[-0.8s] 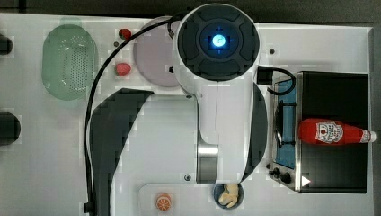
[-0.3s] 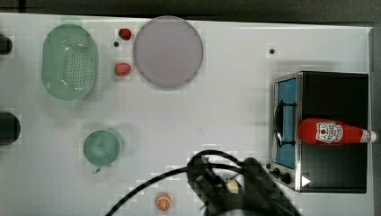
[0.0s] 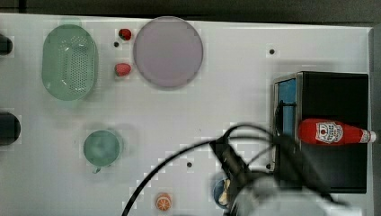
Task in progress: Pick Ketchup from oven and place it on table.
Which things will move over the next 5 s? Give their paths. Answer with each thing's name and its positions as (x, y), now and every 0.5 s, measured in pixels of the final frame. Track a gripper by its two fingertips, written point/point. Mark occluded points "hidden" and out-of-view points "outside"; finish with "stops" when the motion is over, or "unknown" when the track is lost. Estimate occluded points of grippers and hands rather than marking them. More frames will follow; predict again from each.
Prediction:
red ketchup bottle: (335, 132) (335, 132) (335, 132) (335, 132) (335, 132) (327, 125) (288, 97) (248, 108) (213, 118) (209, 122) (206, 120)
gripper: (249, 189)/(223, 149) (292, 159)/(278, 124) (330, 153)/(324, 119) (340, 158)/(337, 127) (329, 151)/(328, 124) (329, 137)/(328, 117) (282, 115)/(275, 91) (213, 125)/(206, 105) (206, 136)/(201, 120) (203, 137)/(199, 121) (206, 137)/(200, 113)

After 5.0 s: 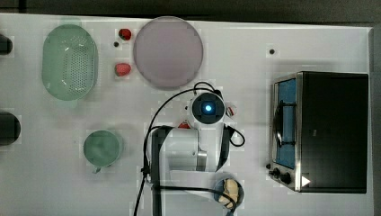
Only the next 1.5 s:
gripper: (204, 137)/(198, 112) (210, 119)/(203, 89) (219, 123)/(208, 80) (228, 125)/(218, 82)

